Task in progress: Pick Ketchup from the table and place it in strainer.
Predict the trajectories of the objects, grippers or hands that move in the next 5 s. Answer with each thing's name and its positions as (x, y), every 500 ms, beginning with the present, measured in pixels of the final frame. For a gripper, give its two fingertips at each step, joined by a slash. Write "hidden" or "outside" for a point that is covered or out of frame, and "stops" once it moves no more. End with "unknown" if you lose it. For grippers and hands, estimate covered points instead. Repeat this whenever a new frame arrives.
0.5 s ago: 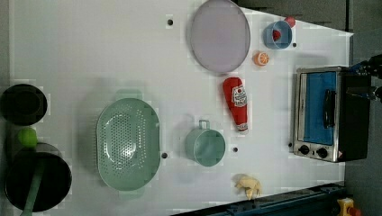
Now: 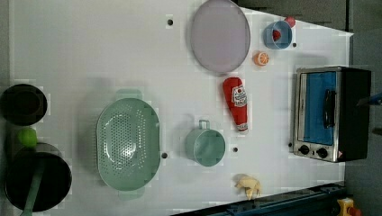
red ketchup bottle: (236, 102) (236, 102) (236, 102) (236, 102) (236, 102) (237, 104) (237, 102) (242, 103) (267, 100) (284, 104) (237, 122)
black two-finger gripper: (358, 104)/(373, 130) (321, 101)/(333, 118) (285, 98)/(293, 106) (251, 95)/(256, 95) (238, 100)/(245, 100) (224, 114)/(232, 112) (224, 112)/(229, 111) (230, 111)/(234, 110) (254, 108)/(258, 108) (268, 113)/(272, 114) (219, 130)/(224, 132)

